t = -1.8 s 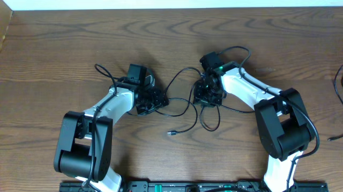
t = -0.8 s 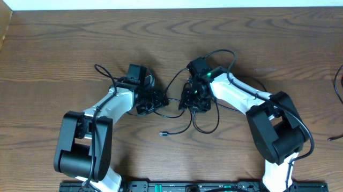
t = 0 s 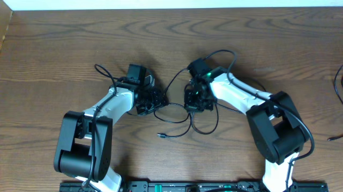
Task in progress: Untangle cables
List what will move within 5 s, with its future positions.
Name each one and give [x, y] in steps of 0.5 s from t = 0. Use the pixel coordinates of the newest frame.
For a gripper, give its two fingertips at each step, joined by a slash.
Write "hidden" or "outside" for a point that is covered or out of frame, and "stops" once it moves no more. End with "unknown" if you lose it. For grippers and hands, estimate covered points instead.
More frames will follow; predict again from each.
black USB cable: [203, 103] [217, 99] [223, 91] [229, 75] [241, 68] [241, 81] [235, 83] stops
robot's left gripper: [159, 107]/[168, 103] [157, 107]/[168, 103] [149, 86]/[168, 84] [145, 96]/[165, 94] [145, 98]/[165, 96] [145, 102]/[165, 99] stops
robot's right gripper: [189, 110]/[189, 110] [214, 89]/[214, 89] [223, 82]/[223, 82] [233, 27]/[233, 27] [280, 10]/[280, 10] [243, 40]/[243, 40] [211, 62]/[215, 61] [199, 68]/[212, 65] [199, 76]/[212, 72] [198, 77]/[213, 72] [199, 79]/[215, 73]

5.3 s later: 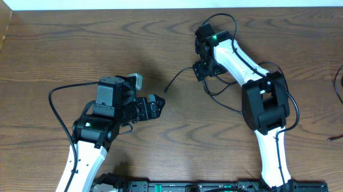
black USB cable: [233, 84] [230, 84] [230, 85] [228, 85] [226, 78] [223, 71] [224, 80] [223, 84] [223, 84] stops
robot's right gripper: [199, 79]/[215, 73] [204, 77]/[210, 75] [204, 79]/[211, 76] [208, 77]/[208, 77] [206, 61]/[206, 61] [212, 45]/[212, 45] [201, 67]/[215, 63] [197, 77]/[213, 74] [192, 77]/[208, 75] [188, 79]/[204, 79] [187, 76]/[203, 76]

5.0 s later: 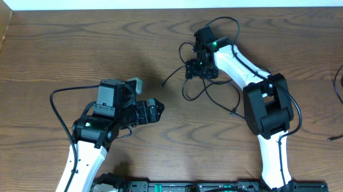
black USB cable: [220, 84] [218, 88] [216, 91] [215, 93] stops
robot's right gripper: [187, 76]/[203, 76] [186, 74]/[195, 75] [187, 78]/[188, 78] [184, 79]/[191, 80] [189, 80]/[189, 80] [180, 78]/[195, 79] [186, 66]/[207, 67] [179, 69]/[197, 73] [183, 81]/[204, 85] [192, 87]/[209, 88] [200, 88]/[207, 89]

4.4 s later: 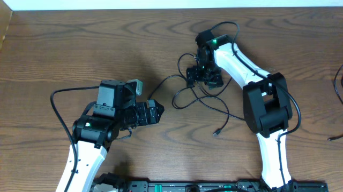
robot's right gripper: [189, 87]/[209, 88] [201, 89]/[207, 89] [191, 78]/[207, 78] [189, 69]/[201, 67] [202, 65]/[221, 62] [216, 72]/[222, 70] [200, 73]/[218, 69] [186, 78]/[211, 76] [188, 89]/[213, 87] [185, 93]/[209, 92] [189, 97]/[207, 95]

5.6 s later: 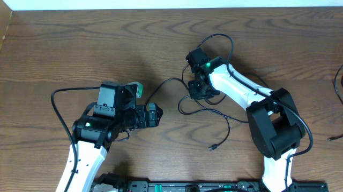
black USB cable: [213, 100] [216, 83] [219, 65] [256, 66] [293, 66] [297, 63] [296, 68] [298, 70] [300, 68] stops
thin black cable: [339, 96] [339, 96] [339, 96] [338, 96] [337, 97] [337, 97] [338, 116] [339, 128] stops
robot's left gripper: [138, 113]/[162, 112] [138, 113]/[162, 112] [138, 113]/[162, 112] [138, 113]/[162, 113] [138, 112]/[162, 113] [139, 113]/[163, 114] [145, 114]/[169, 117] stops
robot's right gripper: [197, 96]/[201, 96] [204, 68]/[205, 68] [256, 12]/[256, 12] outside outside outside outside outside outside [300, 14]/[327, 22] [254, 42]/[273, 42]

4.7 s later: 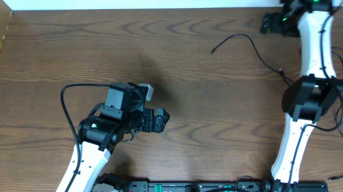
black USB cable: [300, 68] [300, 68] [300, 68] [300, 68] [305, 64] [335, 53] [339, 72] [333, 69] stops
thin black cable: [339, 128] [339, 128] [339, 128] [339, 128] [339, 128] [338, 149] hidden [342, 148] [342, 148] hidden [340, 138]
robot's left gripper: [145, 113]/[169, 117] [145, 112]/[169, 117] [143, 112]/[168, 117] [143, 112]/[168, 117] [145, 112]/[168, 117] [144, 118]/[168, 122] [144, 117]/[168, 122] [144, 118]/[168, 122] [146, 106]/[170, 112] [147, 104]/[170, 110] [129, 98]/[156, 102]
robot's right gripper: [263, 30]/[288, 32] [253, 45]/[274, 45] [255, 60]/[275, 59] [261, 66]/[274, 66] [284, 65]/[284, 65] outside outside [333, 53]/outside outside outside outside

